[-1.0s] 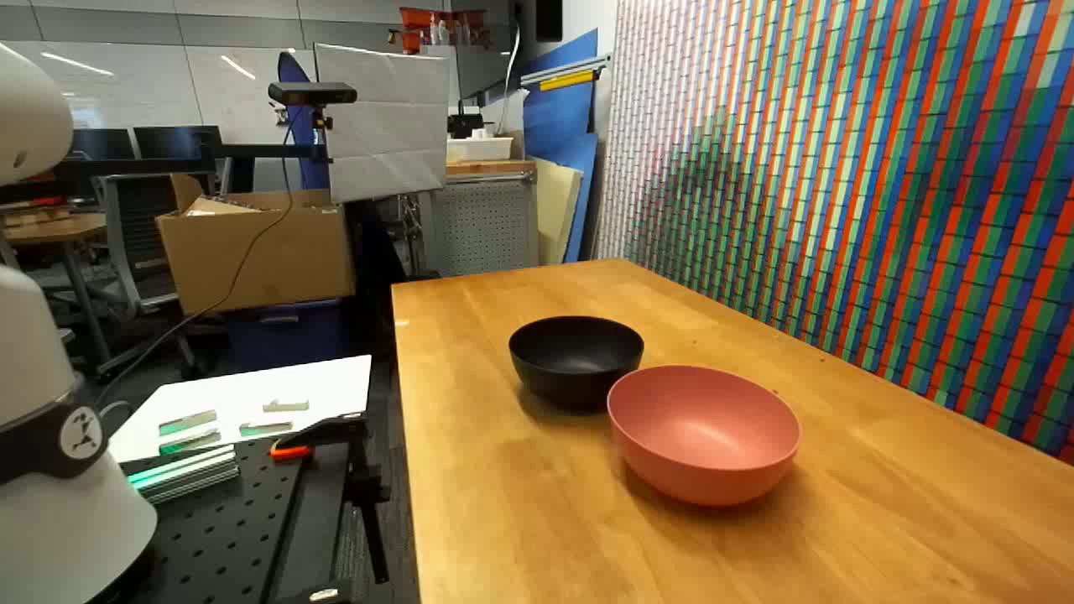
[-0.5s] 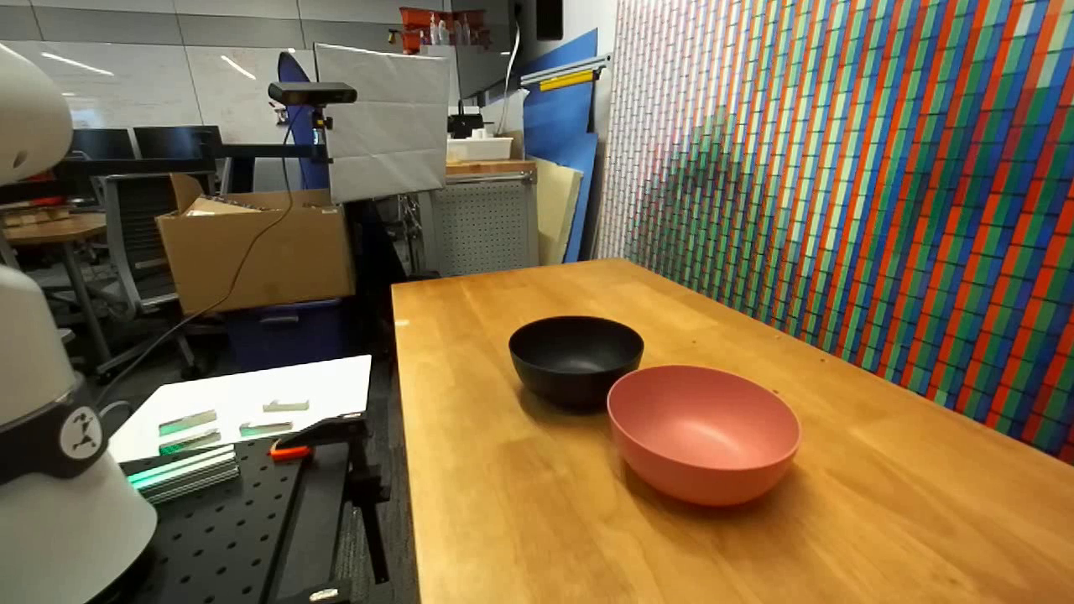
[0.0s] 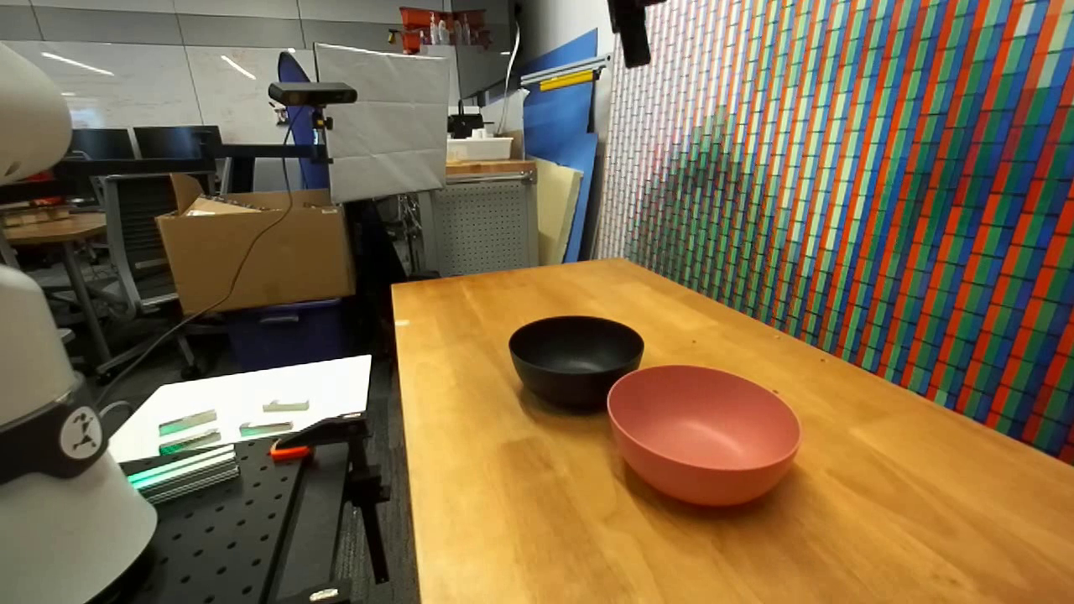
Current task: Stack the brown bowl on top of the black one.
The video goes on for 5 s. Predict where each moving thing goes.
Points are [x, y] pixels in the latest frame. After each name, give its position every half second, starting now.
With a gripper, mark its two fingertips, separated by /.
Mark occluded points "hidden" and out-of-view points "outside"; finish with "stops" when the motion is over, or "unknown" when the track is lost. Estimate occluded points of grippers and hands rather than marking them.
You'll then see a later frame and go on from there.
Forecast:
reddish-brown bowl: [703, 435] [703, 435] [703, 435] [703, 435] [703, 435] [698, 437] [701, 450] [684, 452] [656, 446] [675, 341] [624, 286]
gripper: outside/[641, 61] [699, 142]/[674, 170] [704, 251]/[678, 261] [699, 305]/[673, 310] [687, 345]/[670, 344] [684, 378]/[681, 368] [657, 420]/[660, 412] [654, 432]/[654, 432] [660, 420]/[661, 419] [672, 323]/[672, 323] [614, 268]/[614, 267]

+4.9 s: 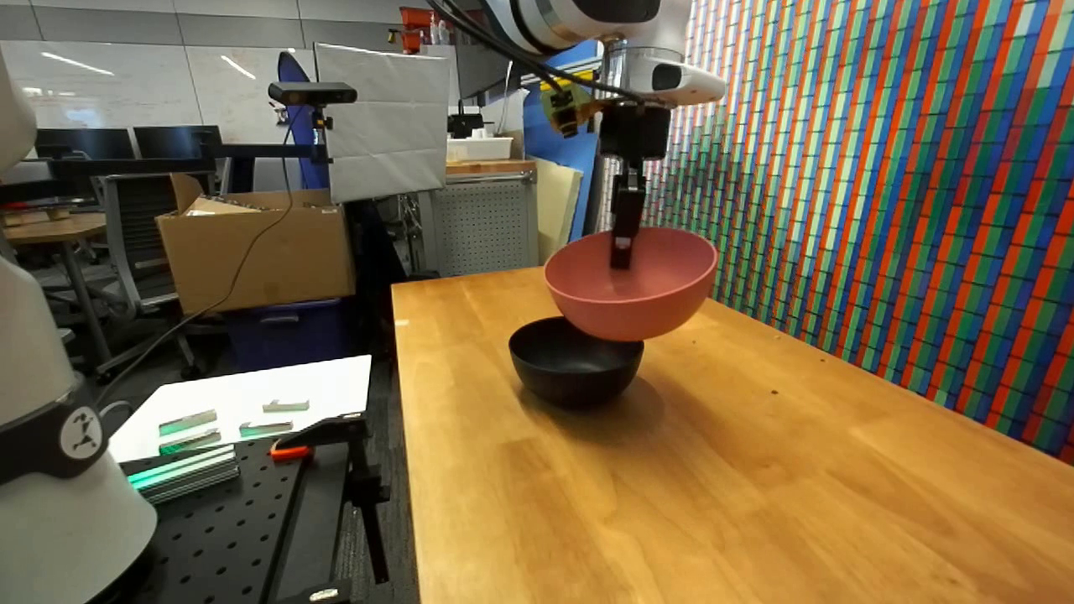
reddish-brown bowl: [631, 285] [582, 291] [565, 299] [550, 307] [539, 304] [534, 301] [541, 299] [574, 288] [578, 320] [572, 342] [572, 342]
gripper: [623, 270]/[623, 269] [572, 273]/[571, 273] [554, 288]/[554, 288] [545, 293]/[545, 292] [541, 291]/[541, 291] [535, 289]/[536, 289] [537, 289]/[538, 289] [567, 275]/[567, 274] [577, 271]/[573, 269] [596, 265]/[583, 264] [640, 211]/[611, 233]

